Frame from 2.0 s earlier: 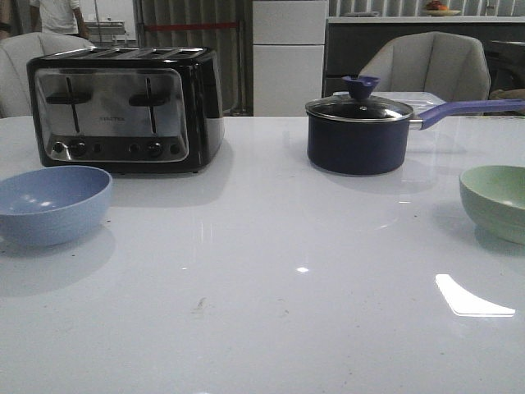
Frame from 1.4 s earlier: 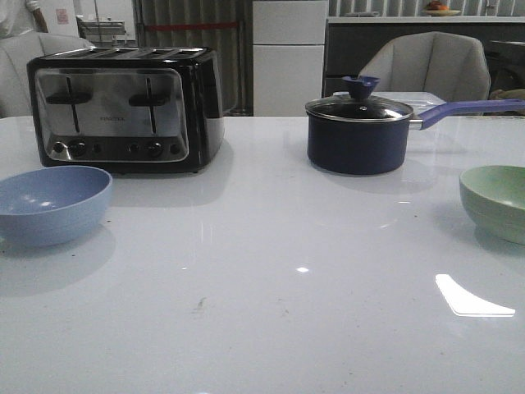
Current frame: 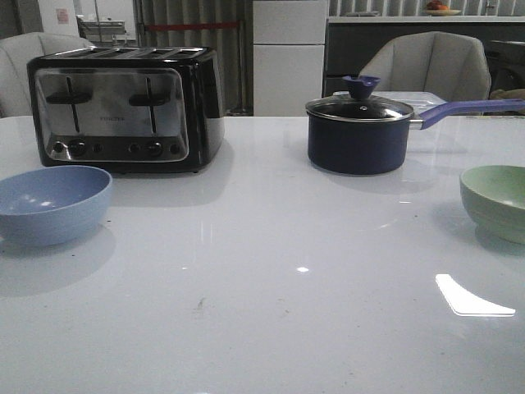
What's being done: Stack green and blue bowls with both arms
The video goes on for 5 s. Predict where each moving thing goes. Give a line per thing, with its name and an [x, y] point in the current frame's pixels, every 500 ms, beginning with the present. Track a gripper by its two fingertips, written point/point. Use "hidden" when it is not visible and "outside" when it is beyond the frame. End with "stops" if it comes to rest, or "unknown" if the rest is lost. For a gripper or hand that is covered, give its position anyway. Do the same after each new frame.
green bowl: [523, 204] [523, 204] [523, 204] [523, 204] [523, 204] [523, 204] [523, 204] [520, 203] [465, 171] [337, 150] [263, 236]
robot's right gripper: outside outside outside outside outside outside outside outside outside [365, 139]/[381, 138] [305, 232]/[320, 228]

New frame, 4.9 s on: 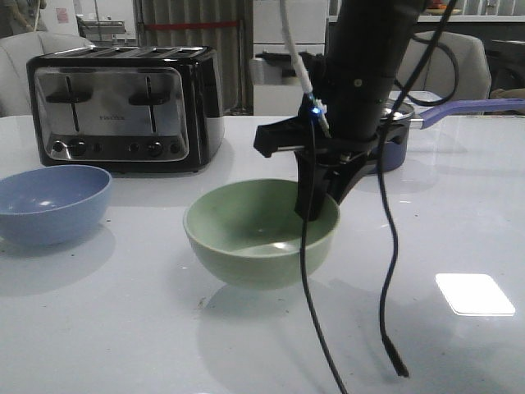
green bowl: [262, 233] [267, 251] stops
blue bowl: [46, 205] [46, 205] [46, 205] [46, 205] [46, 205] [46, 205] [46, 205] [46, 205] [46, 205] [49, 205] [74, 185]
robot's left gripper: outside outside outside outside outside outside outside outside/[11, 186] outside/[28, 214] outside/[10, 216] outside/[8, 210]
robot's right gripper: [304, 223]/[318, 220] [296, 235]/[328, 227] [290, 139]/[328, 132] [484, 56]/[523, 48] outside outside stops

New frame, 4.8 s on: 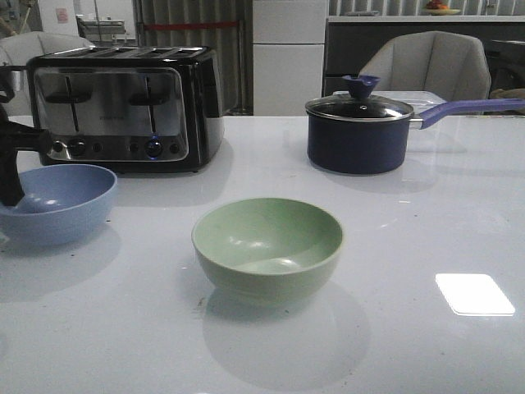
blue bowl: [51, 204] [115, 151] [179, 97] [256, 140] [266, 213] [267, 233] stops
robot's left gripper: outside/[11, 213] outside/[9, 131] [135, 91]/[145, 91] [212, 121]/[222, 122] [223, 208]/[232, 211] [217, 214]/[241, 220] [217, 167]/[246, 173] [145, 16]/[179, 12] outside outside outside

